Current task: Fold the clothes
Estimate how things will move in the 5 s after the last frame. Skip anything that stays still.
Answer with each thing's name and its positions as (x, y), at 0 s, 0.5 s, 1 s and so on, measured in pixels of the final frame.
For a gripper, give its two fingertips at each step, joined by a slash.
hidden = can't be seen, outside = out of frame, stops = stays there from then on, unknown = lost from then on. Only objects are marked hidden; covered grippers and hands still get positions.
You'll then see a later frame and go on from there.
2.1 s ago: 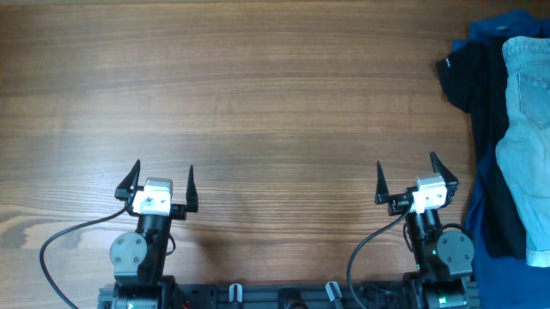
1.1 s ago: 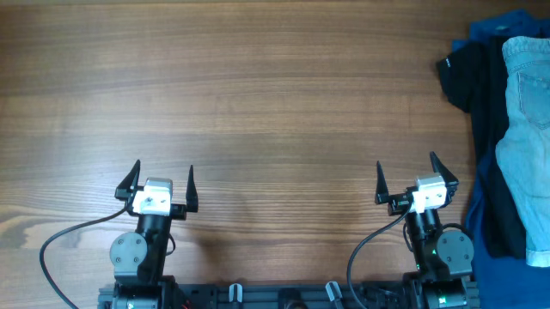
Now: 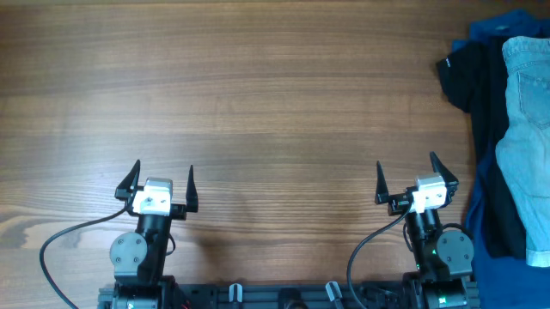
light blue denim shorts: (535, 148) (535, 148) (535, 148) (535, 148) (535, 148) (535, 148) (535, 148) (534, 146) (440, 125) (316, 108) (316, 108)
robot's left gripper: (141, 161)/(189, 166) (137, 162)/(186, 165) (130, 161)/(180, 162) (134, 154)/(185, 159) (139, 48)/(191, 59) (145, 49)/(191, 50) (99, 85)/(136, 66) (99, 82)/(136, 63) (95, 83)/(133, 63) (94, 83)/(132, 64) (198, 62)/(198, 62)
robot's right gripper: (379, 163)/(428, 153) (379, 163)/(428, 153) (379, 163)/(428, 153) (379, 163)/(428, 153) (429, 122)/(493, 123) (509, 10)/outside (514, 57)/(547, 68) (522, 65)/(525, 66) (315, 46)/(318, 45) (224, 89)/(252, 75) (401, 106)/(402, 106)

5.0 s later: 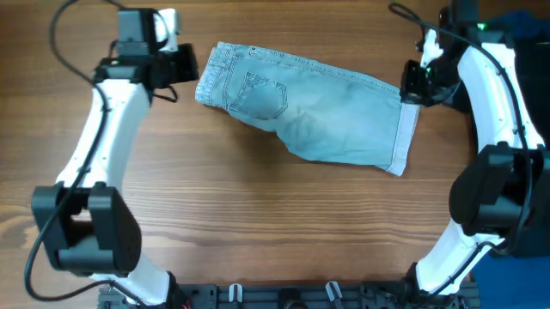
light blue denim shorts: (316, 108) (315, 108) (310, 105) (304, 101) (304, 101) (304, 101) (304, 102) (305, 102) (305, 103) (306, 105) (304, 117)
robot's left gripper: (191, 61)/(192, 61) (223, 91)/(223, 91) (221, 108)/(221, 108) (217, 98)/(218, 98) (161, 58)/(202, 51) (154, 63)/(189, 56) (184, 80)/(209, 70) (196, 76)/(210, 70) (205, 72)/(205, 72) (197, 65)/(197, 65) (187, 120)/(187, 120)
robot's right gripper: (402, 100)/(402, 100) (398, 121)/(400, 122) (407, 101)/(408, 101) (403, 73)/(414, 76) (394, 70)/(411, 71) (395, 81)/(396, 81) (395, 81)/(396, 81) (395, 81)/(396, 82) (395, 81)/(396, 81) (408, 82)/(409, 82) (405, 131)/(406, 131)

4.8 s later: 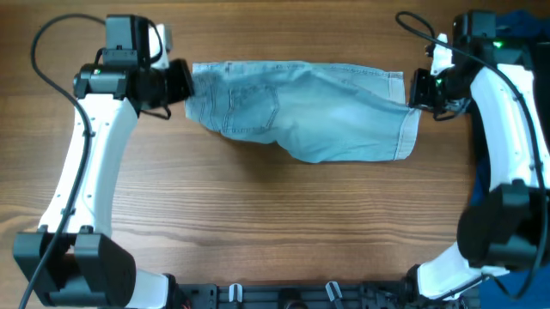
light blue denim shorts: (308, 108) (299, 129) (291, 147) (287, 157) (285, 161) (285, 161) (278, 139) (285, 115) (285, 115) (284, 113) (281, 109)
robot's left gripper: (189, 87)/(189, 87) (175, 159)/(175, 158) (205, 217)/(205, 217) (185, 233)/(231, 219) (176, 136)/(176, 136) (186, 154)/(186, 154) (189, 104)/(189, 104) (181, 63)/(186, 62) (171, 74)/(183, 69) (175, 79)/(185, 76) (181, 58)/(181, 57)
robot's right gripper: (412, 104)/(413, 104) (401, 152)/(402, 152) (394, 190)/(395, 191) (396, 143)/(416, 151) (368, 81)/(369, 81) (355, 106)/(355, 106) (354, 81)/(354, 81) (379, 54)/(382, 54) (390, 60)/(403, 61) (377, 68)/(389, 70) (385, 46)/(385, 46)

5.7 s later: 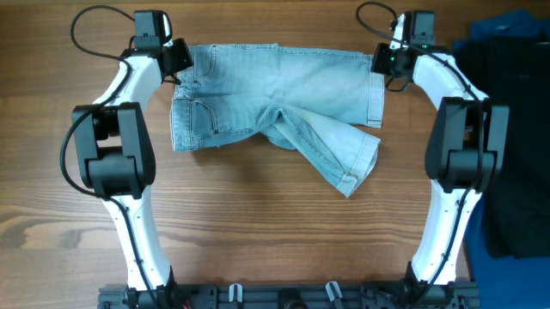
light blue denim shorts: (277, 104) (280, 93) (280, 93) (280, 93) (280, 93) (279, 96) (277, 101) (275, 106) (279, 127) (280, 144) (280, 144)
robot's left gripper: (180, 57)/(182, 56) (180, 48)/(180, 47) (127, 63)/(159, 49) (166, 121)/(198, 107) (161, 117)/(194, 103) (171, 133)/(193, 122) (189, 127)/(199, 122) (172, 138)/(172, 138) (165, 174)/(172, 169) (172, 128)/(172, 128) (173, 123)/(173, 123)
robot's right gripper: (377, 63)/(377, 63) (379, 40)/(379, 40) (386, 68)/(425, 83) (356, 143)/(388, 160) (346, 158)/(363, 171) (356, 158)/(358, 159) (357, 156)/(358, 157) (386, 148)/(386, 148) (406, 170)/(420, 176) (378, 103)/(379, 103) (359, 108)/(359, 108)

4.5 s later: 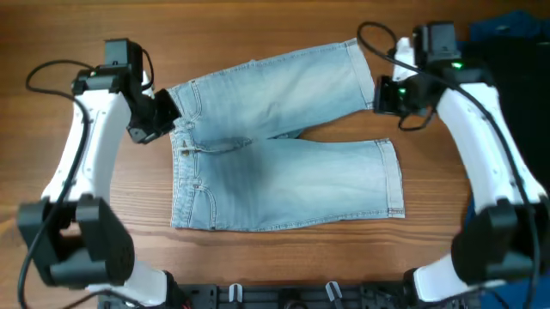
light blue denim shorts: (280, 144) (280, 144) (280, 144) (279, 141) (278, 140) (278, 139) (279, 136) (282, 130) (284, 128) (286, 126) (288, 124)
robot's left gripper: (172, 128)/(172, 128) (173, 123)/(173, 123) (148, 98)/(161, 89) (164, 90)/(167, 88) (161, 69)/(167, 64) (136, 60)/(154, 48) (137, 67)/(152, 58) (138, 77)/(147, 71) (183, 101)/(183, 101) (186, 108)/(186, 108) (181, 90)/(181, 90)
robot's right gripper: (378, 103)/(379, 103) (359, 108)/(359, 108) (354, 103)/(363, 104) (363, 90)/(376, 91) (394, 130)/(409, 136) (381, 141)/(393, 146) (385, 126)/(386, 126) (386, 74)/(404, 78) (294, 121)/(294, 121) (284, 134)/(284, 134) (355, 77)/(356, 77)

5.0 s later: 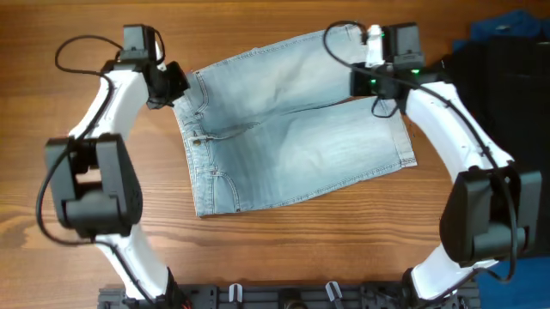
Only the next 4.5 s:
light blue denim shorts: (288, 124) (288, 124) (288, 124) (282, 115) (274, 103) stops
robot's left gripper: (181, 90)/(181, 90) (183, 109)/(183, 109) (192, 132)/(192, 132) (183, 99)/(183, 99) (167, 80)/(185, 73) (130, 121)/(163, 94) (126, 117)/(160, 91) stops
robot's right gripper: (355, 77)/(356, 77) (391, 80)/(430, 88) (391, 80)/(430, 88) (391, 80)/(430, 88) (391, 80)/(430, 88) (372, 85)/(402, 99) (376, 164)/(387, 170) (372, 168)/(391, 178) (360, 160)/(385, 177) (365, 170)/(373, 177)

